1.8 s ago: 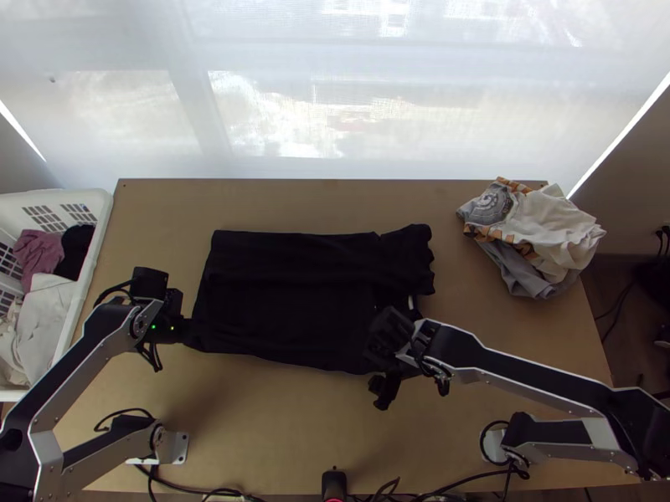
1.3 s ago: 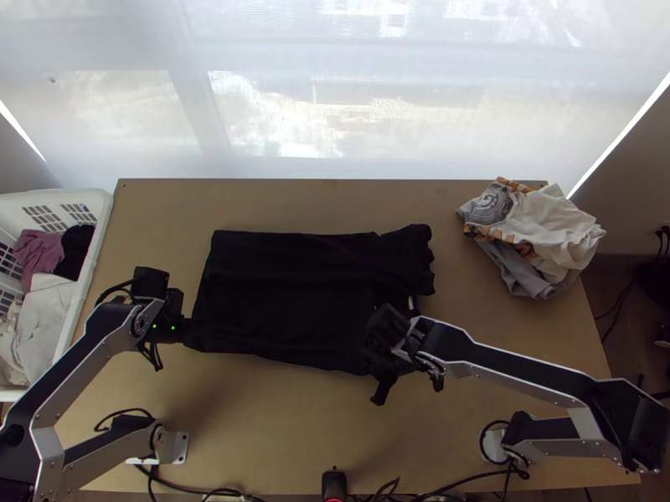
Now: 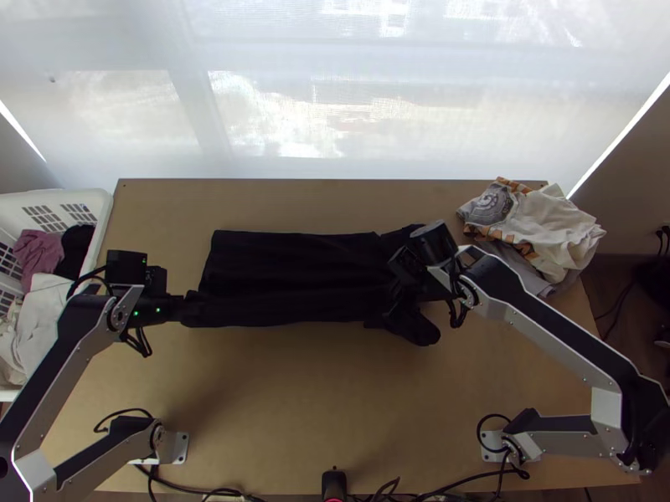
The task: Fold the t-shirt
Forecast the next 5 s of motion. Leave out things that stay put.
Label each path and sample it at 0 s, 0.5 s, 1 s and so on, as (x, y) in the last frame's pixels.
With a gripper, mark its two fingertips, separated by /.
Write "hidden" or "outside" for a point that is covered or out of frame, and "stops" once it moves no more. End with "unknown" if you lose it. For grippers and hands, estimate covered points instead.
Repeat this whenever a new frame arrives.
black t-shirt: (315, 280) (316, 275) (316, 270) (318, 264) stops
robot's left gripper: (186, 308)/(186, 308) (186, 279)/(186, 279) (190, 252)/(190, 252) (196, 235)/(196, 235) (202, 228)/(202, 228) (209, 225)/(209, 225) (213, 228)/(213, 228) (212, 233)/(228, 232) (194, 246)/(221, 244) (194, 257)/(221, 255) (198, 254)/(225, 251)
robot's right gripper: (382, 290)/(382, 290) (381, 266)/(381, 266) (382, 244)/(382, 243) (382, 229)/(382, 229) (381, 221)/(381, 221) (381, 217)/(381, 217) (381, 221)/(381, 221) (371, 233)/(393, 218) (354, 228)/(380, 208) (341, 265)/(363, 242) (341, 275)/(363, 254)

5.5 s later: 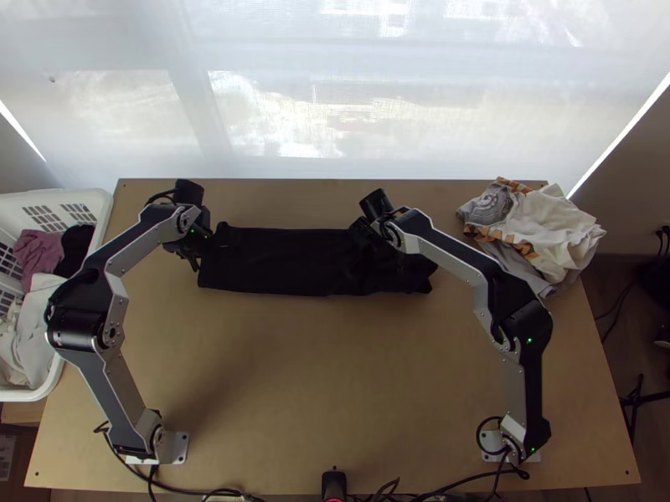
black t-shirt: (319, 260) (322, 259) (332, 254) (341, 250) (351, 245) (363, 246) (374, 248) (381, 252) (388, 254) (393, 255) (396, 257)
robot's left gripper: (212, 259)/(235, 257) (236, 245)/(237, 245) (249, 217)/(250, 217) (284, 210)/(285, 210) (312, 203)/(313, 202) (331, 201)/(331, 201) (363, 203)/(364, 203) (390, 219)/(391, 219) (409, 231)/(410, 231) (435, 239)/(436, 240) (437, 254)/(438, 254)
robot's right gripper: (342, 273)/(364, 252) (344, 273)/(366, 252) (344, 278)/(366, 257) (346, 281)/(367, 261) (355, 262)/(378, 242) (373, 236)/(400, 214) (420, 222)/(454, 201) (448, 226)/(486, 207) (460, 232)/(499, 214) (469, 239)/(509, 223) (475, 249)/(516, 233)

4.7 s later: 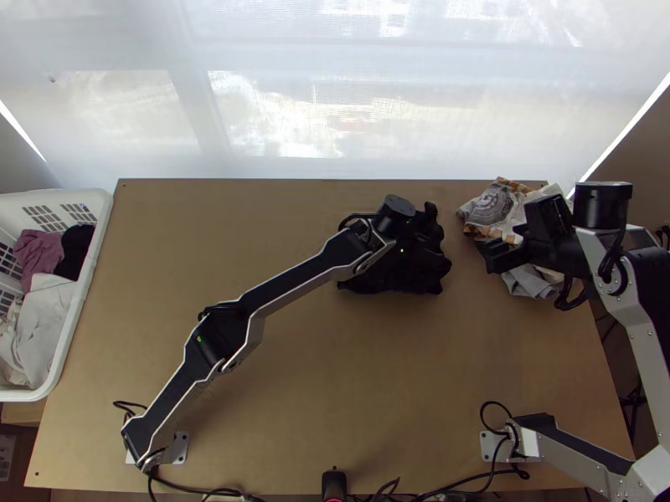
robot's left gripper: (435, 245)/(436, 245) (431, 254)/(442, 260) (388, 227)/(419, 242) (339, 242)/(368, 255) (339, 246)/(368, 260) (339, 250)/(367, 263) (325, 257)/(352, 269) (313, 246)/(342, 259) (293, 219)/(325, 232) (265, 217)/(298, 227) (256, 219)/(290, 229)
robot's right gripper: (472, 243)/(512, 227) (476, 252)/(517, 236) (466, 258)/(505, 241) (417, 256)/(448, 236) (402, 281)/(428, 264) (398, 285)/(424, 269) (399, 263)/(427, 246) (402, 269)/(429, 245) (380, 298)/(399, 264) (369, 308)/(380, 273) (367, 294)/(378, 261)

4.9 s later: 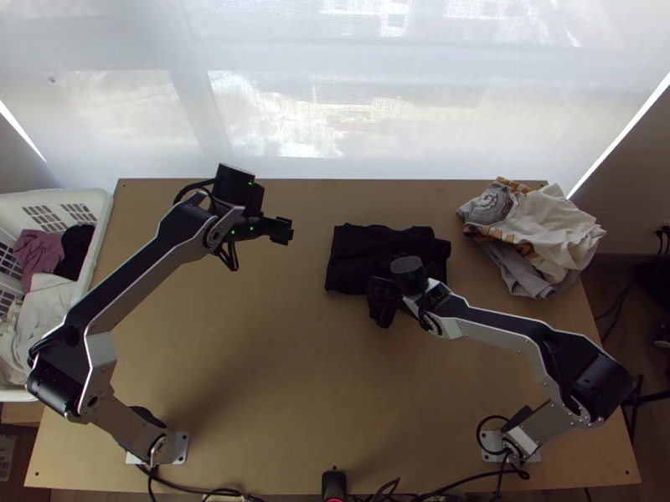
black t-shirt: (387, 260) (393, 253) (411, 240) (484, 207) (556, 175) (591, 184) (562, 205) (551, 212) (546, 214) stops
robot's left gripper: (257, 219)/(290, 229) (254, 220)/(287, 229) (249, 216)/(283, 225) (222, 219)/(258, 226) (194, 238)/(231, 243) (180, 254)/(218, 257) (166, 264)/(204, 265) (159, 271)/(197, 271) (155, 279)/(194, 279) (151, 291)/(190, 291) (149, 296)/(187, 296)
robot's right gripper: (368, 298)/(378, 264) (373, 267)/(375, 262) (385, 231)/(388, 226) (447, 181)/(452, 177) (553, 148)/(560, 145) (606, 153)/(613, 150) (543, 188)/(548, 186) (507, 218)/(539, 204) (521, 191)/(563, 179) (514, 186)/(552, 179) (494, 229)/(529, 222)

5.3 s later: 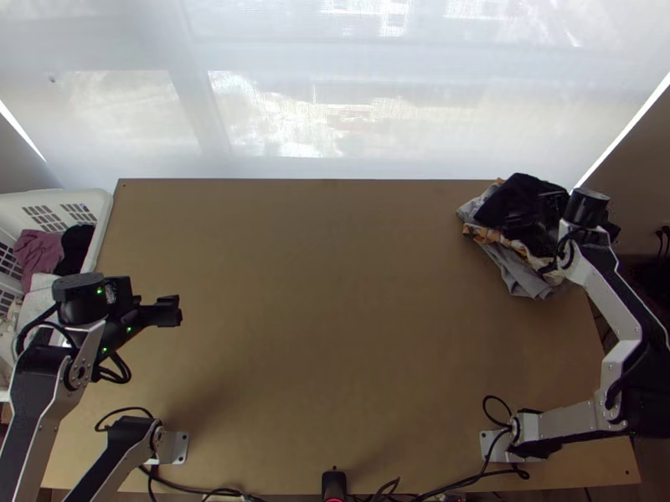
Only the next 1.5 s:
robot's left gripper: (141, 299)/(181, 299) (120, 315)/(163, 314) (99, 312)/(145, 308) (101, 318)/(145, 313)
robot's right gripper: (508, 211)/(547, 204) (517, 210)/(565, 207) (497, 281)/(543, 276) (494, 304)/(539, 302)

